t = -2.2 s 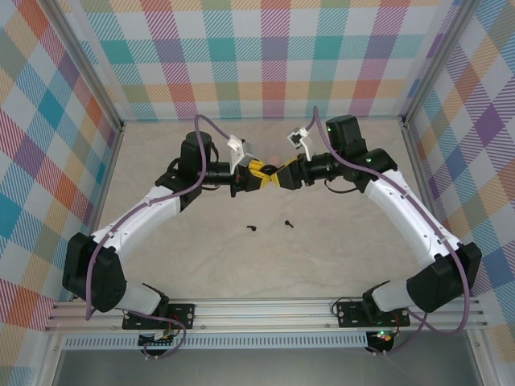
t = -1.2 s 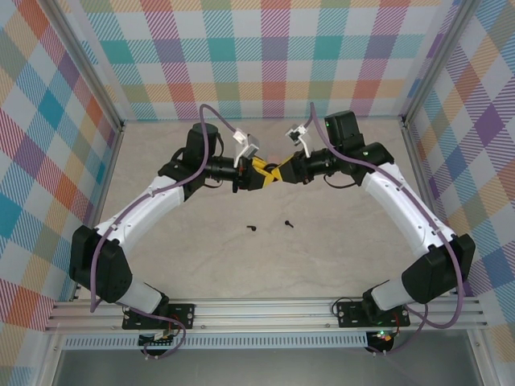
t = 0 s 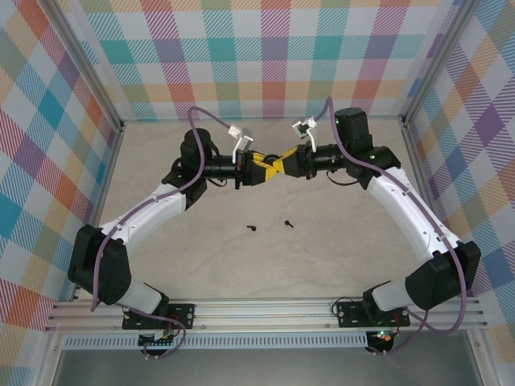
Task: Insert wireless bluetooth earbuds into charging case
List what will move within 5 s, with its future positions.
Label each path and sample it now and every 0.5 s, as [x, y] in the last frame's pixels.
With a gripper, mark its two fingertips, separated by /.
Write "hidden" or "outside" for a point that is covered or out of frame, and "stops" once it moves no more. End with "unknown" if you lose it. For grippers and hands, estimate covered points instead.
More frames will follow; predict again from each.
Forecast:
black charging case: [272, 161] [272, 166] [270, 170] [271, 173] [272, 173] [269, 173] [265, 174] stops
robot's left gripper: [276, 164]/[277, 169] [276, 169]/[277, 174] [274, 172]/[274, 178] [274, 177]/[274, 182] [274, 176]/[275, 181] [270, 176]/[272, 182] [266, 178]/[268, 183] stops
robot's right gripper: [276, 164]/[278, 161] [276, 171]/[280, 165] [277, 172]/[282, 167] [279, 169]/[286, 163] [283, 165]/[293, 159] [298, 182]/[312, 179] [293, 216]/[303, 214] [289, 224]/[298, 221] [287, 224]/[295, 221] [293, 216]/[298, 215] [292, 216]/[301, 213]

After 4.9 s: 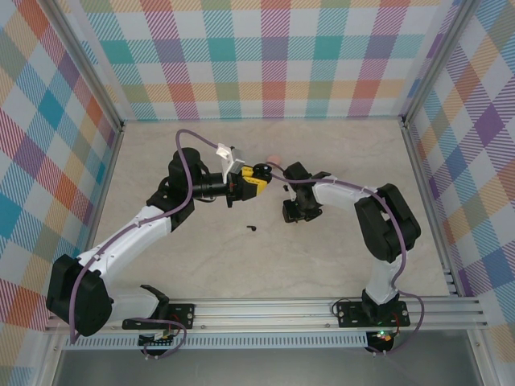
black earbud: [294, 220] [294, 219] [295, 219] [295, 219] [296, 219] [293, 216] [293, 200] [293, 182] [290, 172] [282, 169] [277, 170]
robot's right gripper: [292, 216]/[301, 214] [290, 213]/[299, 210] [291, 215]/[300, 213] [292, 215]/[300, 213] [294, 214]/[300, 213] [292, 212]/[298, 211] [293, 194]/[298, 194] [292, 174]/[297, 174] [290, 161]/[294, 160] [281, 157]/[285, 156] [273, 161]/[278, 160]

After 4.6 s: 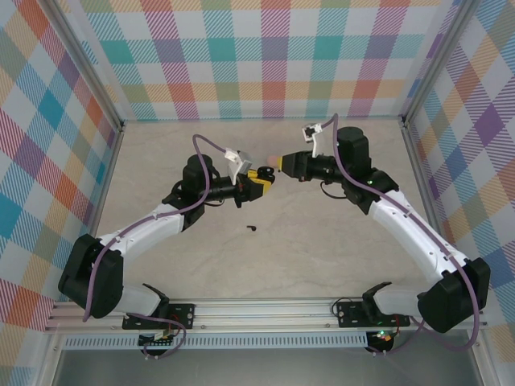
black earbud: [280, 169] [276, 170] [272, 172] [272, 172] [273, 172] [272, 172] stops
robot's right gripper: [279, 158]/[284, 157] [272, 162]/[277, 160] [271, 161]/[276, 160] [274, 160]/[279, 159] [274, 161]/[278, 159] [272, 160]/[277, 159] [272, 161]/[276, 160] [271, 161]/[276, 160] [270, 162]/[275, 161] [269, 166]/[274, 165] [273, 160]/[278, 159]

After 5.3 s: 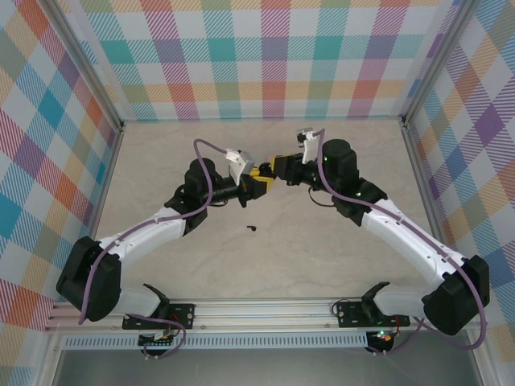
black charging case: [267, 171] [267, 170] [268, 168] [268, 166] [268, 166] [269, 166] [269, 166] [267, 168] [260, 169] [251, 166] [246, 162]
black earbud: [270, 175] hidden hidden hidden hidden hidden hidden hidden [264, 172] [255, 170] [250, 166]
robot's left gripper: [269, 174]/[272, 178] [271, 173]/[274, 177] [271, 170]/[274, 174] [272, 169]/[275, 173] [272, 168]/[275, 172] [273, 169]/[276, 172] [272, 169]/[275, 172] [270, 171]/[273, 175] [260, 170]/[263, 175] [251, 168]/[255, 173] [246, 165]/[250, 169]
robot's right gripper: [274, 157]/[279, 156] [273, 155]/[278, 153] [273, 155]/[278, 154] [273, 154]/[278, 153] [273, 155]/[277, 154] [273, 156]/[278, 155] [271, 158]/[281, 156] [287, 158]/[300, 157] [289, 180]/[302, 180] [270, 210]/[280, 210] [252, 220]/[262, 219]

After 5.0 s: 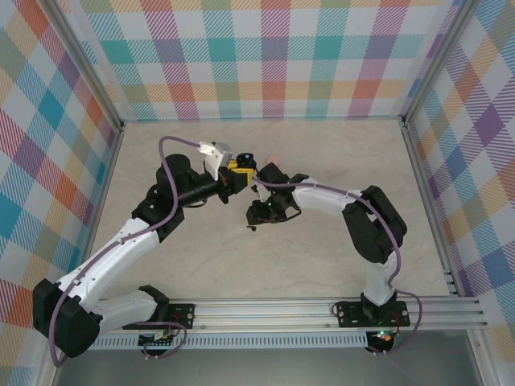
black earbud: [252, 228] [252, 228] hidden hidden [272, 221] [274, 219] stops
robot's right gripper: [252, 220]/[262, 219] [251, 225]/[260, 223] [254, 227]/[263, 224] [267, 223]/[275, 219] [277, 217]/[285, 212] [274, 212]/[285, 211] stops

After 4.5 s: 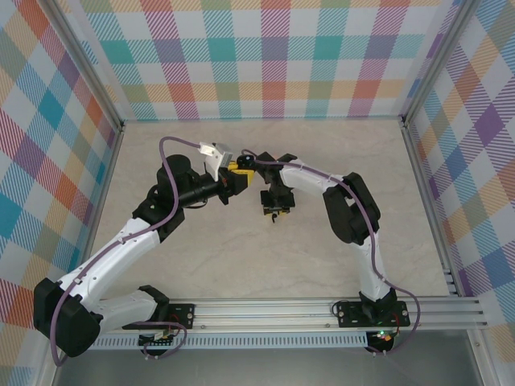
black charging case: [246, 164] [246, 164] [246, 164] [246, 164] [246, 164] [246, 164] [246, 164] [246, 164] [247, 166] [248, 167] [252, 173]
black earbud: [274, 217] [275, 217] [276, 218] [276, 218] [277, 218] [277, 218] [277, 218] [279, 217] [285, 211] [283, 185] [281, 166]
robot's right gripper: [272, 212]/[281, 211] [274, 213]/[282, 212] [274, 214]/[281, 213] [275, 214]/[281, 213] [274, 214]/[283, 213] [274, 216]/[283, 215] [275, 215]/[283, 214] [277, 215]/[283, 214] [285, 205]/[290, 206] [285, 177]/[290, 178] [284, 156]/[289, 157]

